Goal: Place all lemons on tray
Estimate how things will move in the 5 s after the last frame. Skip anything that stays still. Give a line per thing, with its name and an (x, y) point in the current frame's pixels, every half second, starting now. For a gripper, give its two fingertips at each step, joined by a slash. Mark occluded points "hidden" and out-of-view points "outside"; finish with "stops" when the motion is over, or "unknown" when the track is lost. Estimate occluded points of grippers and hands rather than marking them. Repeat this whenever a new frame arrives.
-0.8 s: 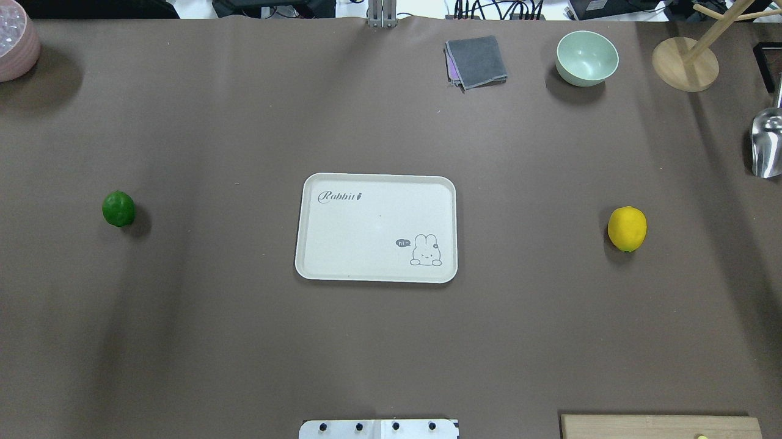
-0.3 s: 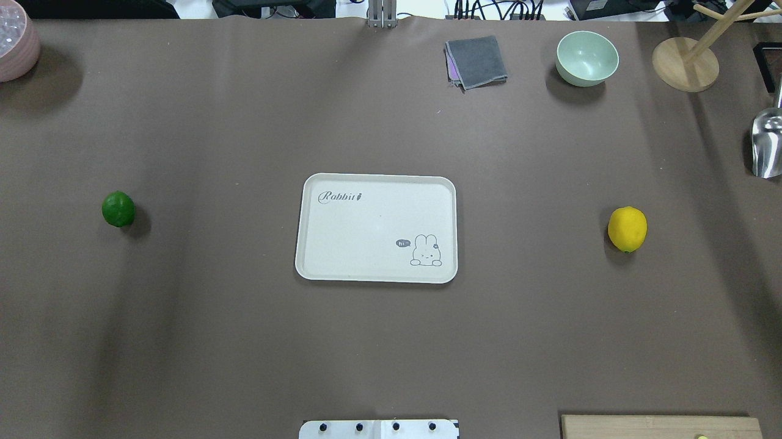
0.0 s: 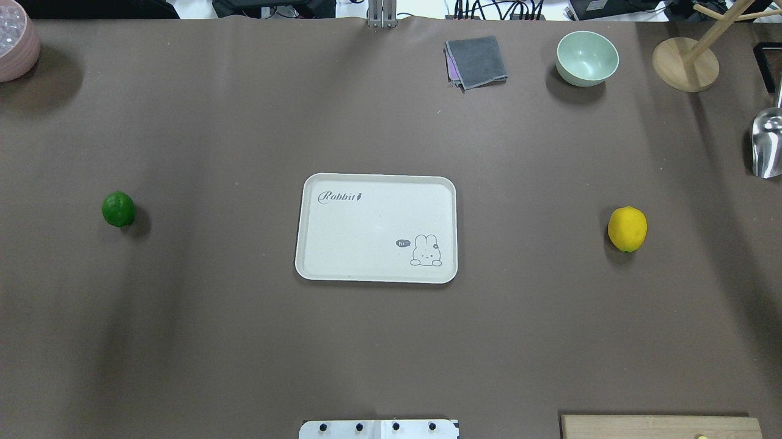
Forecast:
green lime-like lemon: (119, 209) (119, 209) (119, 209) (119, 209) (119, 209) (119, 209) (119, 209) (117, 207) (108, 189) (160, 176) (254, 186)
robot's left gripper: outside outside (12, 155)/(59, 151) (86, 186)/(130, 182) (101, 202)/(144, 200) (97, 204)/(139, 204) (93, 206)/(136, 206) (102, 209)/(133, 208) (96, 190)/(118, 186) (140, 173)/(161, 168) (251, 187)/(274, 184)
robot's right gripper: outside outside (685, 184)/(737, 194) (631, 208)/(682, 211) (628, 216)/(675, 215) (624, 218)/(667, 216) (622, 216)/(665, 214) (612, 214)/(654, 213) (606, 218)/(646, 217) (607, 221)/(635, 220) (599, 212)/(626, 211)

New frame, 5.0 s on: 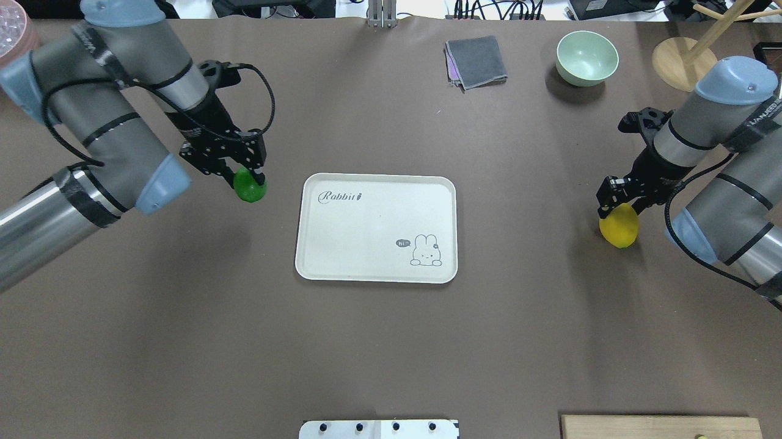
green lime-like lemon: (249, 184) (300, 205) (334, 219) (339, 221) stops
yellow lemon: (618, 224) (565, 193) (514, 170) (475, 168) (459, 184) (444, 199) (431, 211) stops
robot's left gripper: (240, 185)/(263, 182) (308, 207)/(331, 204) (323, 218)/(346, 215) (254, 185)/(299, 176) (110, 140)/(162, 132) outside/(14, 119) outside outside outside outside outside
robot's right gripper: (601, 214)/(629, 213) (555, 184)/(581, 182) (495, 158)/(520, 155) (457, 164)/(482, 160) (431, 196)/(455, 192) (422, 202)/(451, 197) (428, 183)/(464, 179) (485, 159)/(518, 160) (562, 186)/(592, 184) (656, 175)/(690, 173) (730, 169)/(775, 172)

